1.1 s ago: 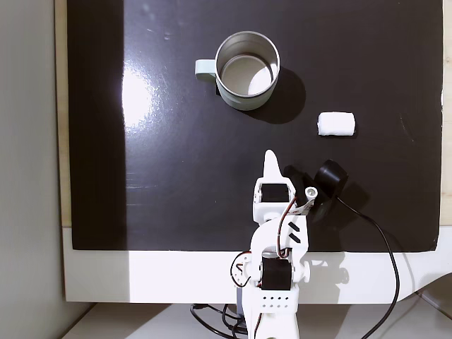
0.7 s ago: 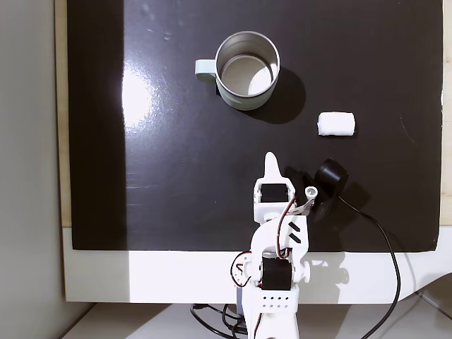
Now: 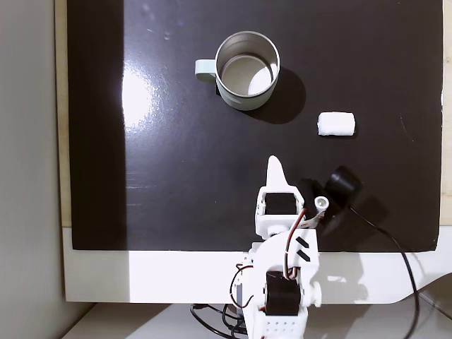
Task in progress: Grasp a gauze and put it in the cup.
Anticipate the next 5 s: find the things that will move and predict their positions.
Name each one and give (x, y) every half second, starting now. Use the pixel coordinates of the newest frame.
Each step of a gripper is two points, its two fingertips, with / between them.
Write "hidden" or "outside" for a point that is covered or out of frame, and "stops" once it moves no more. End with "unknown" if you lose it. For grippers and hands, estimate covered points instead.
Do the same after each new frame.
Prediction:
white gauze roll: (336, 124) (336, 124) (336, 124) (336, 124) (336, 124) (336, 123) (335, 122) (336, 126) (344, 122) (329, 112) (294, 91)
gripper: (276, 156)/(276, 156) (309, 165)/(309, 164) (323, 163)/(331, 142) (346, 158)/(357, 130) (344, 147)/(352, 120) (339, 140)/(346, 115) (336, 133)/(342, 106) (335, 133)/(336, 128) (345, 121)/(347, 114) (337, 118)/(339, 111) (280, 86)/(282, 78)

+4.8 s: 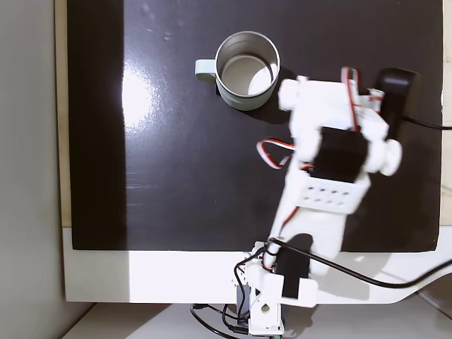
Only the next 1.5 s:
white gauze roll: (304, 96) (279, 83) (254, 69) hidden
gripper: (304, 97)/(306, 90) (260, 76)/(262, 69) (254, 74)/(256, 67) (246, 72)/(248, 63)

